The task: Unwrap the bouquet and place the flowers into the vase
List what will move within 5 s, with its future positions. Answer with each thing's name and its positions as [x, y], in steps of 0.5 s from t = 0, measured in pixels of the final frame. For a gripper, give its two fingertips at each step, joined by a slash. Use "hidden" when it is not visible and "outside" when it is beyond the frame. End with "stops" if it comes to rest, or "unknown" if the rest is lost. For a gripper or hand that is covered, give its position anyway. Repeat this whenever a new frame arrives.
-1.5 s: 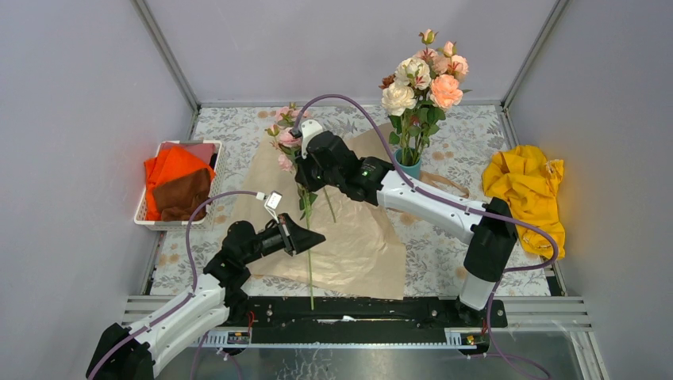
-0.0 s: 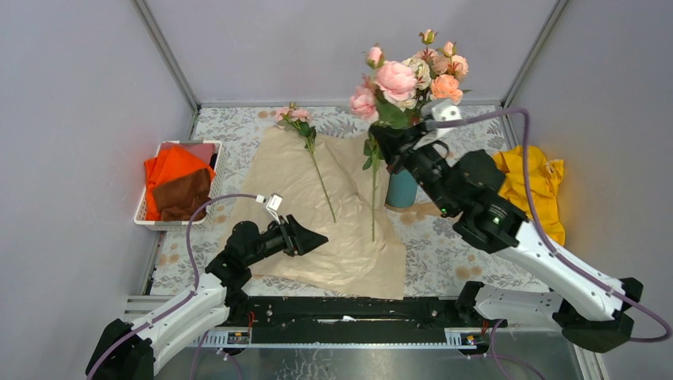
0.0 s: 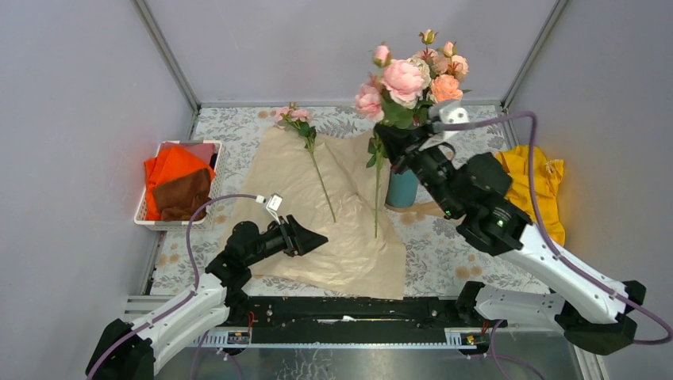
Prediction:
pink rose stem with large blooms: [386, 118] [429, 97] [471, 77] [483, 69] [473, 70] [463, 73] [454, 85] [450, 94] [446, 103] [444, 112] [443, 124]
robot's right gripper: [379, 122]/[379, 122] [440, 103]/[440, 103] [462, 85]/[462, 85] [464, 74]/[464, 74] [460, 70]/[460, 70] [448, 77]/[448, 77] [442, 93]/[442, 93] [439, 102]/[439, 102] [433, 112]/[433, 112] [427, 121]/[438, 121] [422, 122]/[458, 124]

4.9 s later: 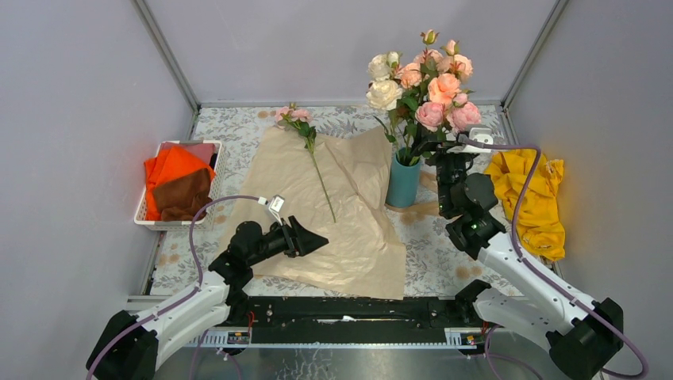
pink rose stem with bud: [307, 154] [307, 154] [307, 154] [307, 154] [307, 154] [307, 154] [307, 154] [307, 154] [303, 156] [303, 159] [296, 171]
robot's left gripper: [320, 240]/[328, 239] [320, 239]/[328, 239] [317, 238]/[326, 236] [287, 218]/[298, 212] [263, 228]/[275, 216] [256, 231]/[268, 218] [254, 234]/[265, 221] [257, 236]/[269, 223] [259, 235]/[271, 223] [269, 230]/[281, 220] [288, 218]/[299, 209]
robot's right gripper: [421, 122]/[456, 124] [442, 125]/[478, 129] [431, 134]/[464, 125] [372, 156]/[393, 138] [316, 199]/[337, 181] [305, 210]/[324, 197] [318, 194]/[331, 188] [322, 200]/[330, 196] [327, 200]/[327, 200] [332, 203]/[332, 203] [325, 216]/[325, 216]

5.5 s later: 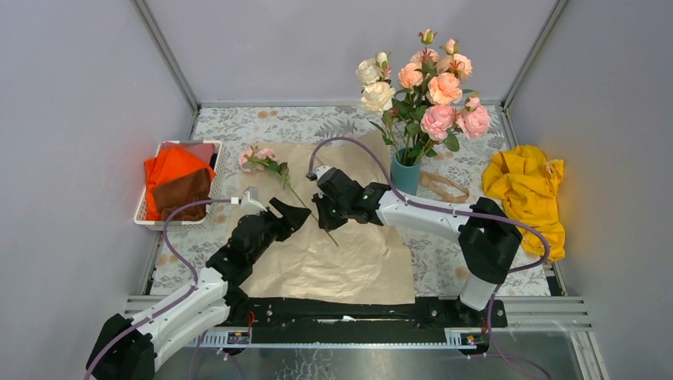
pink rose stem with bud: [285, 187] [280, 194] [284, 187] [291, 183] [300, 185] [309, 190] [313, 183] [319, 164] [349, 131] [393, 91] [421, 65]
robot's left gripper: [298, 217]/[309, 209] [304, 216]/[310, 212] [310, 212]/[310, 212] [314, 217]/[314, 217] [322, 224]/[322, 224] [327, 230]/[327, 230] [329, 233]/[329, 233] [322, 229]/[326, 230] stops
robot's right gripper: [321, 225]/[321, 225] [315, 238]/[315, 238] [317, 241]/[317, 241] [319, 227]/[333, 218] [312, 163]/[331, 156] [306, 172]/[323, 165] [312, 170]/[312, 170] [317, 158]/[317, 158] [349, 126]/[349, 126] [414, 84]/[414, 84] [427, 68]/[427, 68]

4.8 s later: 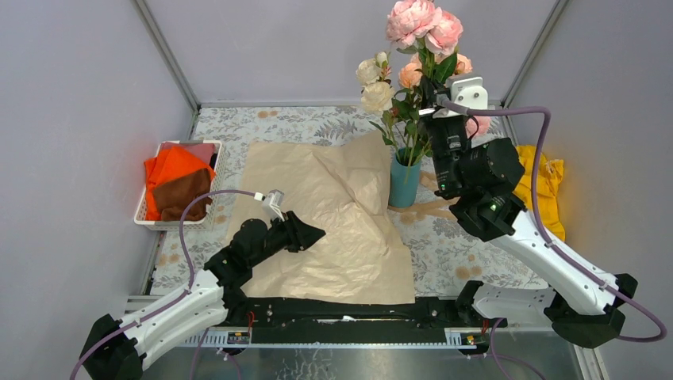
pink rose stem with bud: [423, 65] [417, 64] [411, 68] [407, 78] [413, 84] [418, 87] [412, 92] [409, 95] [405, 106] [403, 107] [400, 107]
robot's right gripper: [428, 75]/[428, 75] [426, 61]/[426, 61] [413, 77]/[413, 77] [411, 93]/[411, 93] [414, 103]/[414, 103] [423, 103]/[423, 103] [415, 110]/[415, 110] [412, 113]/[413, 112] [407, 126]/[413, 125] [394, 135]/[424, 130] [394, 143]/[429, 135]

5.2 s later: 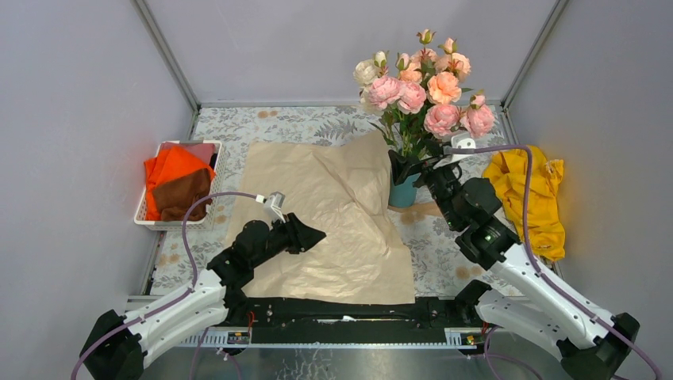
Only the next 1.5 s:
robot's left gripper: [320, 233]/[325, 233] [320, 232]/[324, 232] [315, 228]/[320, 228] [300, 209]/[305, 209]
robot's right gripper: [391, 149]/[424, 139] [415, 161]/[446, 159] [479, 166]/[515, 182] [489, 175]/[525, 192]

